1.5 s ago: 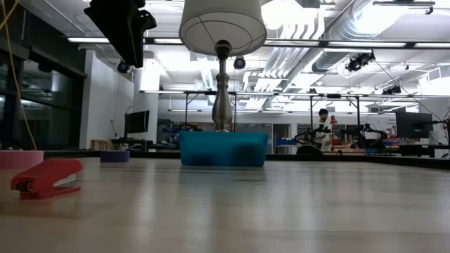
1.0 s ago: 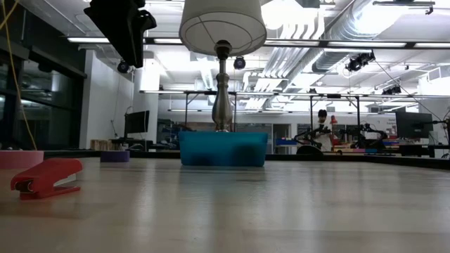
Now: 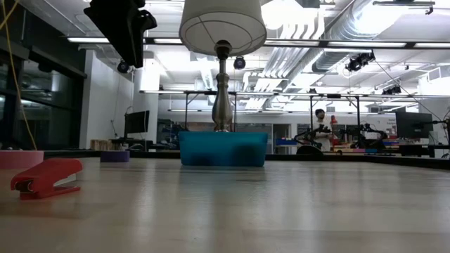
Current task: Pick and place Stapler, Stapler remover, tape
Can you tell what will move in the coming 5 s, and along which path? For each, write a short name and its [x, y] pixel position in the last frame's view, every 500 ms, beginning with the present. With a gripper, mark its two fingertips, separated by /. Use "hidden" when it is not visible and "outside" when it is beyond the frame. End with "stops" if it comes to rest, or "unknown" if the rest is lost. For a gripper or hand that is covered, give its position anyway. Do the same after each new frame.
red staple remover: hidden hidden hidden hidden hidden hidden [411, 29] [347, 25] [309, 27] [285, 11] hidden
robot's left gripper: [139, 66]/[133, 64] [140, 66]/[133, 64] [139, 66]/[133, 64] [140, 66]/[133, 63] [141, 65]/[134, 63] [148, 60]/[142, 56] [159, 54]/[153, 49] [159, 55]/[154, 50] [178, 45]/[173, 40] [199, 34]/[192, 21] outside
robot's right gripper: outside outside outside outside outside outside outside [350, 22]/[351, 30] [309, 23]/[311, 30] [285, 11]/[286, 18] outside

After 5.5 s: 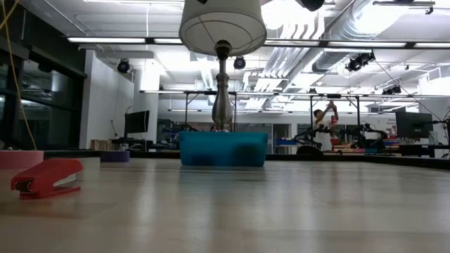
red staple remover: hidden hidden hidden hidden hidden hidden [126, 8] [35, 10] hidden hidden hidden
robot's left gripper: outside outside outside outside outside outside [140, 13]/[132, 4] outside outside outside outside
robot's right gripper: outside outside outside outside outside outside outside outside/[285, 13] outside/[285, 14] [286, 2]/[288, 21] [293, 13]/[295, 30]

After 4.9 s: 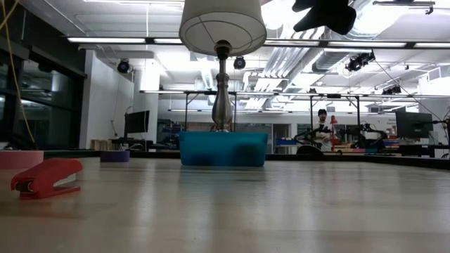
red stapler: [46, 178] [46, 178] [46, 178] [46, 178] [46, 178] [46, 178] [46, 178] [44, 175] [30, 160] [21, 150] hidden
robot's left gripper: outside outside outside outside [41, 97]/[61, 89] [48, 141]/[74, 138] [30, 183]/[56, 189] [46, 181]/[69, 187] [56, 183]/[64, 186] [43, 96]/[46, 94] outside
robot's right gripper: [292, 12]/[294, 29] [295, 13]/[296, 30] [297, 14]/[297, 31] [303, 27]/[305, 42] [310, 37]/[314, 50] [312, 38]/[315, 52] [314, 37]/[317, 52] [315, 37]/[317, 51] stops

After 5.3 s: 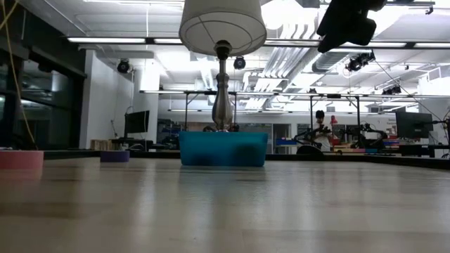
robot's left gripper: outside outside outside outside outside [67, 17]/[66, 10] [140, 34]/[140, 26] [187, 40]/[190, 33] [190, 38]/[194, 31] [186, 43]/[191, 37] [165, 73]/[171, 69]
robot's right gripper: [318, 36]/[319, 51] [319, 35]/[319, 51] [319, 35]/[319, 51] [325, 37]/[324, 52] [328, 24]/[323, 38] [358, 17]/[357, 29] [350, 9]/[346, 28] [356, 16]/[347, 35] [355, 41]/[346, 58] [351, 58]/[344, 73] [351, 59]/[344, 73]

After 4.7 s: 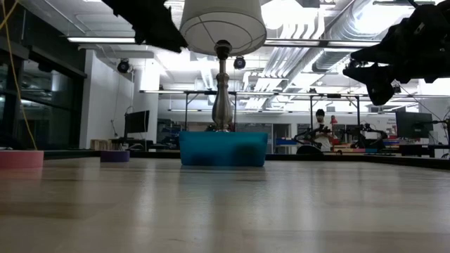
robot's left gripper: [181, 50]/[187, 45] [148, 87]/[153, 85] [104, 105]/[107, 103] [72, 105]/[76, 103] [68, 103]/[71, 101] [36, 126]/[34, 125] [36, 127]/[32, 125] [41, 127]/[41, 126] [41, 130]/[44, 126] [21, 138]/[23, 136] [19, 151]/[21, 152]

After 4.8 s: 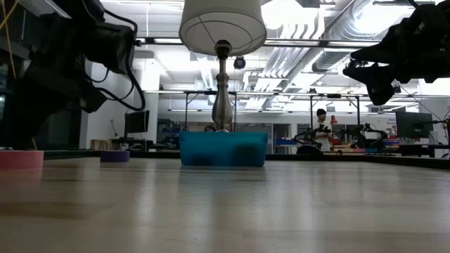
pink tape roll: [17, 160] [20, 160] [30, 159] [80, 144] [167, 98] [203, 100] [202, 113] [201, 125] [202, 132] [202, 139] [200, 150]
robot's left gripper: [15, 145]/[17, 145] [18, 157]/[20, 160] [26, 161]/[26, 162] [71, 150]/[68, 151] [164, 97]/[161, 98] [196, 104]/[193, 105] [199, 128]/[195, 129] [195, 134]/[192, 135] [196, 140]/[192, 141] [196, 140]/[191, 141] [194, 132]/[185, 134]

